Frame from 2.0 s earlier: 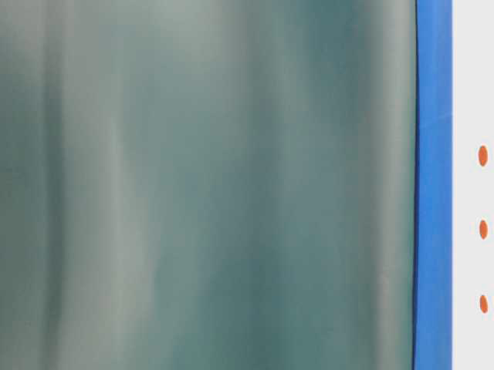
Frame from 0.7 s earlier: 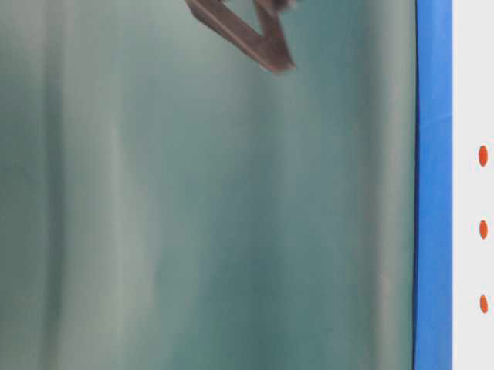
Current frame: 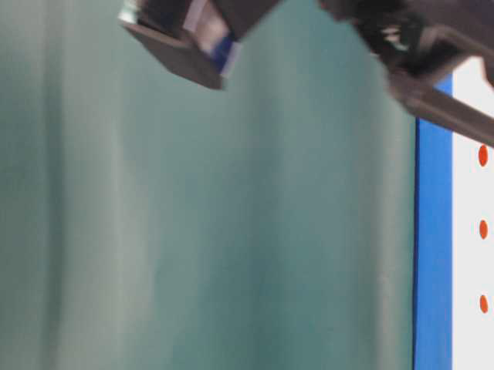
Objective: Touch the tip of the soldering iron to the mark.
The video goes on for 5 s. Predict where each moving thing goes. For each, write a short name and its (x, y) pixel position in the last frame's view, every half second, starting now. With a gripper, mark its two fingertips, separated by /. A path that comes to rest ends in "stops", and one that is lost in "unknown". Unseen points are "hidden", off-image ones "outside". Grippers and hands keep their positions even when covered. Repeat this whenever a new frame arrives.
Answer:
red-handled soldering iron: hidden hidden hidden hidden hidden (355, 177) (353, 178) (325, 180) (308, 174) (338, 148) (350, 140)
black robot gripper: outside outside outside outside outside (387, 136)/(381, 149) (381, 142)/(374, 152) (344, 158)/(338, 164) (323, 155)/(318, 161) (350, 123)/(346, 130) (360, 113)/(357, 120)

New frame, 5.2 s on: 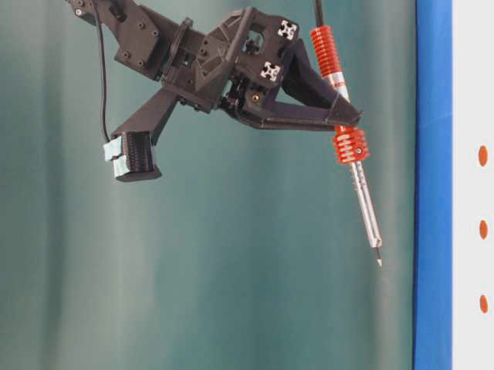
red-handled soldering iron: (349, 142) (347, 144) (387, 159) (421, 171) (452, 183) (452, 182) (452, 180) (452, 180) (430, 181) (374, 181) (330, 174)
black robot gripper: (360, 115)/(357, 123) (359, 117)/(355, 124) (397, 132)/(394, 139) (433, 144)/(430, 151) (465, 155)/(462, 162) (465, 154)/(462, 161) (465, 153)/(462, 160) (465, 153)/(462, 160) (443, 153)/(440, 160) (387, 154)/(384, 161) (343, 146)/(339, 154)

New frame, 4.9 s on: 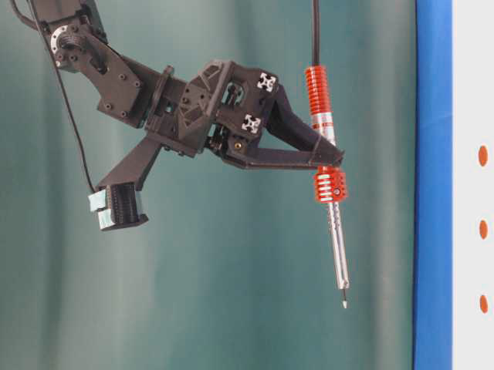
red-handled soldering iron: (330, 181) (334, 138) (337, 94) (338, 94) (354, 95) (411, 103) (442, 106) (446, 106) (449, 105) (433, 109) (407, 116)
black robot gripper: (343, 154)/(339, 162) (346, 109)/(342, 117) (349, 65)/(345, 72) (350, 65)/(346, 73) (365, 67)/(362, 74) (420, 74)/(418, 81) (453, 76)/(452, 84) (458, 76)/(455, 84) (461, 75)/(459, 82) (444, 80)/(442, 87) (417, 87)/(415, 95)

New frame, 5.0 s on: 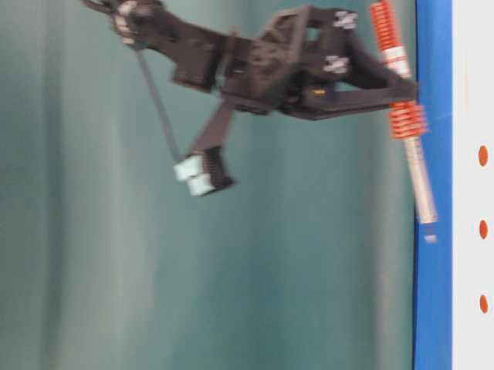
red-handled soldering iron: (407, 116) (376, 104) (351, 80) (353, 22) (357, 18) (364, 21) (397, 29) (437, 37) (450, 40) stops
black robot gripper: (417, 87)/(415, 95) (385, 74)/(382, 82) (360, 51)/(357, 57) (361, 0)/(358, 0) (364, 0)/(361, 0) (372, 0)/(370, 1) (406, 2)/(404, 6) (447, 6)/(445, 13) (462, 8)/(460, 16) stops

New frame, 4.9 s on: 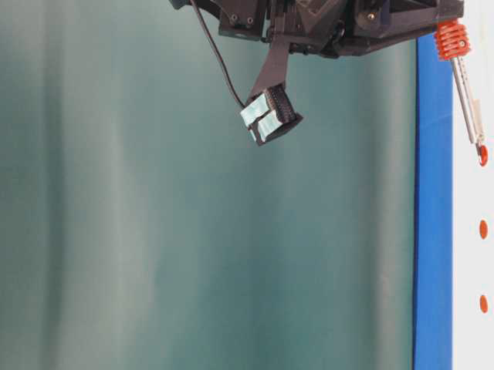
red-handled soldering iron: (452, 37) (450, 37) (373, 47) (327, 51) (337, 32) (362, 2) (388, 2) (407, 65) (478, 197) hidden hidden
black robot gripper: (463, 5)/(462, 12) (462, 5)/(461, 12) (387, 17)/(384, 24) (342, 21)/(338, 29) (343, 15)/(339, 24) outside outside (442, 15)/(435, 26) outside outside outside

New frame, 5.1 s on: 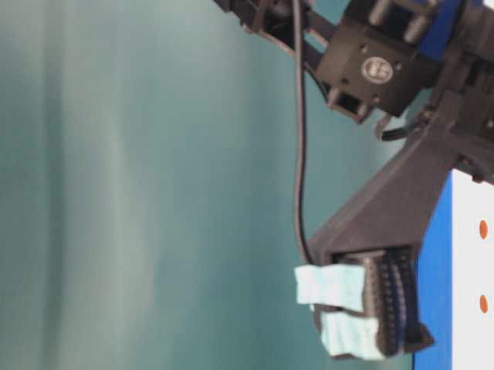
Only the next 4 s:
black robot gripper: outside outside outside (468, 156)/(447, 171) (403, 150)/(395, 158) outside outside outside outside

